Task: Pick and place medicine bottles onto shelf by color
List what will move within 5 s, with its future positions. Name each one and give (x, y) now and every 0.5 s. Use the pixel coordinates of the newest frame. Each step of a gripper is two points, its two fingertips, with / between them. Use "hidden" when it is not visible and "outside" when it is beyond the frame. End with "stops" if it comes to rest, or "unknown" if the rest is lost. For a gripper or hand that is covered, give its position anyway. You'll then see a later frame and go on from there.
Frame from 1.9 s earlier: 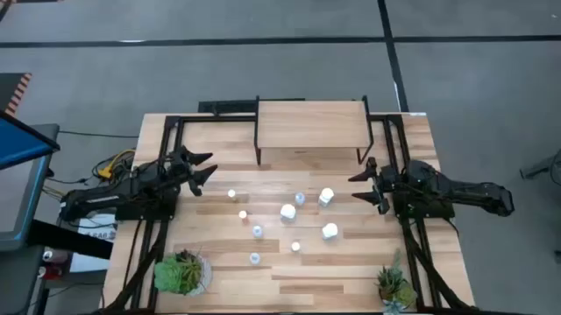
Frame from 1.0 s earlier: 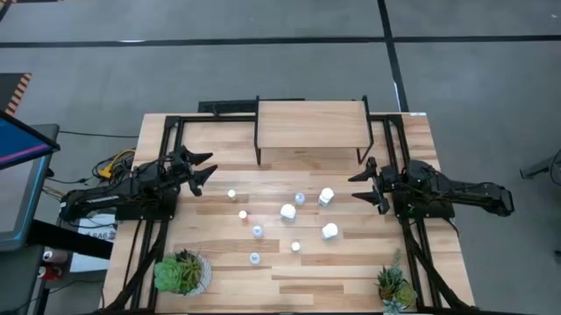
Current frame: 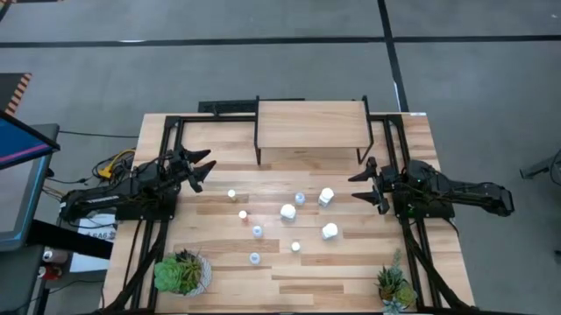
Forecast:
yellow bottle with white cap: (232, 196) (232, 196) (232, 196) (232, 196) (232, 196) (232, 196) (232, 196) (232, 196) (244, 171) hidden hidden
robot's left gripper: (212, 152)/(217, 162) (212, 152)/(217, 161) (212, 153)/(216, 160) (214, 151)/(215, 162) (229, 162)/(234, 175) (225, 183)/(227, 199) (233, 186)/(234, 202) (234, 192)/(235, 199) (245, 168)/(246, 172) (270, 114)/(272, 118) (276, 115)/(277, 119)
robot's right gripper: (351, 195)/(348, 181) (355, 186)/(351, 173) (355, 178)/(351, 169) (360, 168)/(356, 156) (344, 180)/(349, 167) (340, 178)/(344, 164) stops

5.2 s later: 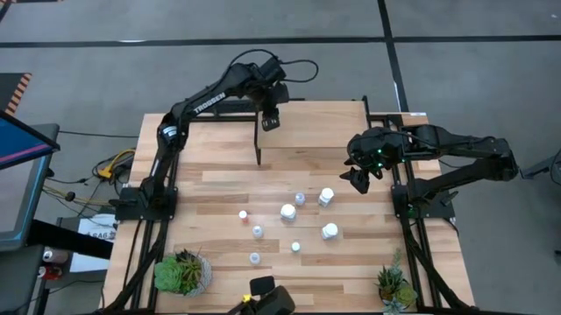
pink bottle with white cap: (244, 216) (244, 216) (244, 216) (244, 216) (244, 216) (244, 216) (244, 216) (244, 216) (244, 216) (257, 184) (268, 130)
robot's left gripper: (276, 113)/(277, 117) (276, 112)/(277, 120) (283, 104)/(285, 117) (265, 136)/(263, 149) (232, 181)/(230, 195) (224, 207)/(221, 219) (242, 206)/(238, 218) (247, 208)/(243, 219) (245, 212)/(244, 217) (261, 182)/(260, 187) (268, 129)/(268, 134)

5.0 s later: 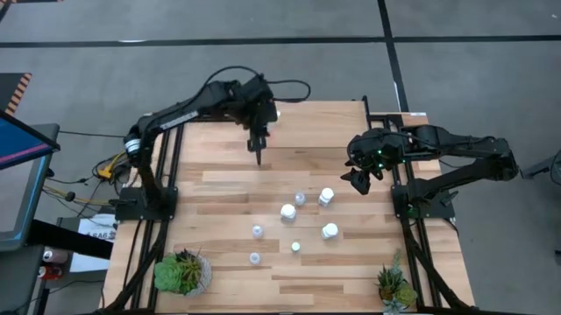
pink bottle with white cap: (268, 130) (270, 130) (272, 130) (280, 134) stops
robot's left gripper: (268, 129)/(268, 134) (266, 126)/(266, 131) (265, 126)/(266, 132) (266, 125)/(267, 134) (267, 129)/(268, 139) (250, 128)/(252, 139) (227, 134)/(230, 145) (217, 150)/(219, 161) (219, 156)/(222, 166) stops
robot's right gripper: (340, 178)/(345, 165) (340, 178)/(345, 166) (340, 178)/(345, 166) (340, 178)/(345, 166) (341, 178)/(346, 166) (310, 166)/(314, 152) (288, 132)/(293, 119) (284, 136)/(287, 123) (286, 140)/(288, 127) stops

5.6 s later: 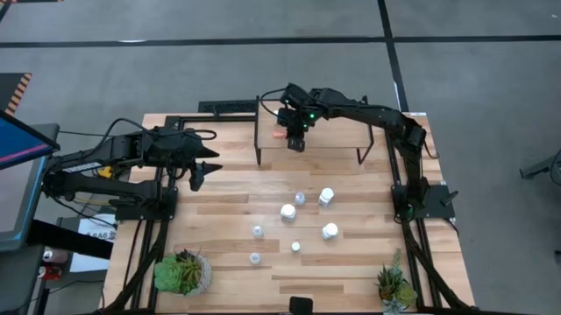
pink bottle with white cap: (281, 134) (291, 135) (300, 136) hidden hidden hidden hidden hidden hidden (273, 172) (273, 164)
robot's left gripper: (220, 156)/(222, 166) (220, 156)/(222, 166) (220, 156)/(222, 166) (226, 160)/(229, 170) (249, 164)/(250, 177) (259, 162)/(261, 179) (263, 168)/(265, 184) (266, 175)/(266, 179) (266, 175)/(266, 179) (269, 173)/(269, 177) (274, 150)/(274, 155)
robot's right gripper: (286, 138)/(287, 133) (306, 134)/(307, 128) (321, 137)/(321, 131) (301, 161)/(301, 155) (286, 179)/(286, 173) (279, 180)/(279, 174) (273, 179)/(274, 173) (273, 179)/(273, 173) (273, 181)/(274, 173) (278, 179)/(279, 164) (293, 156)/(294, 140)

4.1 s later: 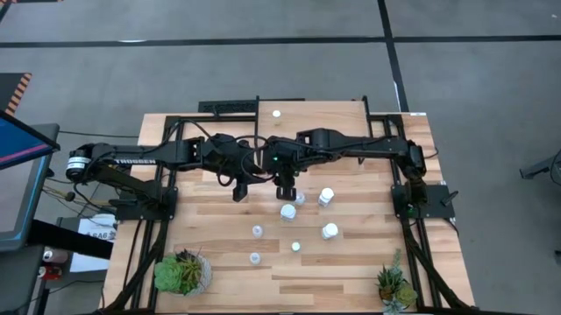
pink bottle with white cap: hidden (273, 172) (273, 162) (274, 151) (275, 142) (276, 141) (277, 140) (278, 141) (278, 142) (279, 143) (284, 146)
robot's left gripper: (266, 175)/(266, 179) (269, 171)/(269, 175) (274, 146)/(274, 151) (272, 140)/(271, 146) (272, 140)/(272, 146) (272, 139)/(272, 145) (276, 140)/(276, 146) (277, 140)/(277, 146) (277, 141)/(277, 147) (277, 143)/(276, 149) (272, 136)/(271, 153)
robot's right gripper: (273, 182)/(274, 172) (279, 175)/(281, 161) (293, 154)/(293, 137) (284, 147)/(285, 130) (280, 147)/(280, 130) (280, 146)/(281, 133) (282, 147)/(282, 137) (280, 147)/(280, 135) (280, 148)/(280, 134) (280, 149)/(280, 138) (285, 151)/(285, 143)

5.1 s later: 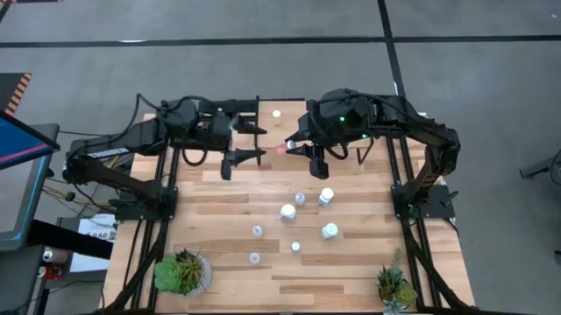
pink bottle with white cap: (286, 147) (281, 140) hidden hidden hidden hidden hidden hidden hidden hidden (290, 136)
robot's left gripper: (267, 132)/(266, 150) (243, 127)/(245, 144) (245, 130)/(247, 147) (245, 129)/(248, 146) (245, 129)/(248, 146) (245, 129)/(248, 146) (245, 129)/(248, 145) (245, 130)/(248, 146) (245, 130)/(248, 146) (245, 131)/(247, 147) (242, 135)/(245, 151)
robot's right gripper: (287, 151)/(287, 143) (283, 143)/(284, 137) (282, 140)/(283, 135) (286, 137)/(287, 132) (289, 137)/(289, 131) (290, 138)/(290, 132) (289, 139)/(290, 133) (289, 140)/(290, 132) (290, 139)/(291, 130) (289, 138)/(291, 127) (308, 143)/(311, 132)

